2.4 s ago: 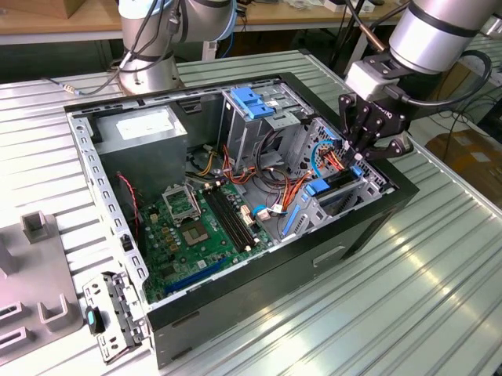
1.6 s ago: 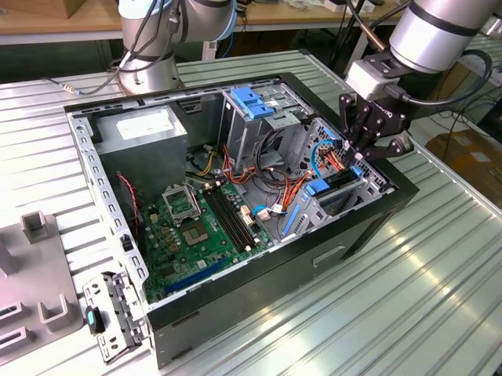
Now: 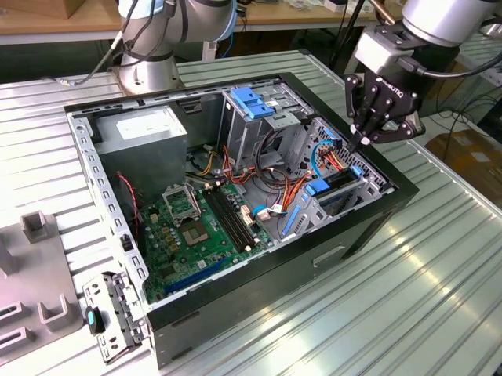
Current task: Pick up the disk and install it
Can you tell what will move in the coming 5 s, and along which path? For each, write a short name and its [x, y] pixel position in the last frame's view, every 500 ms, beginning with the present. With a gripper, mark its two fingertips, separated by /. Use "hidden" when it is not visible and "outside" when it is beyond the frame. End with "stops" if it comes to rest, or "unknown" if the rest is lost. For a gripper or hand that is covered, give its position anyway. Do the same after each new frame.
gripper: [355, 146]/[355, 147] [353, 142]/[353, 142] [344, 136]/[345, 136] [342, 134]/[343, 136] [338, 133]/[345, 139] [337, 136]/[346, 144] [343, 144]/[343, 145] [344, 147]/[345, 149] [344, 149]/[347, 152] stops

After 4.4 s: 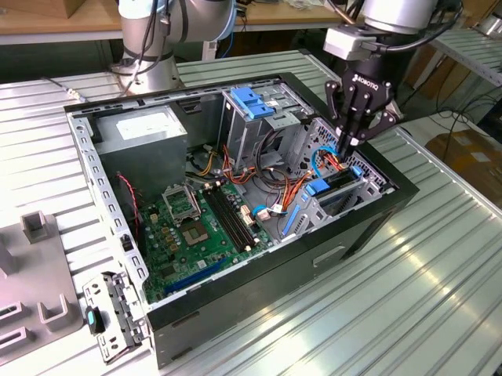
gripper: [343, 151]/[347, 154] [341, 151]/[348, 156] [344, 154]/[346, 155] [345, 159]/[347, 161] [341, 161]/[344, 163] [340, 162]/[343, 164] stops

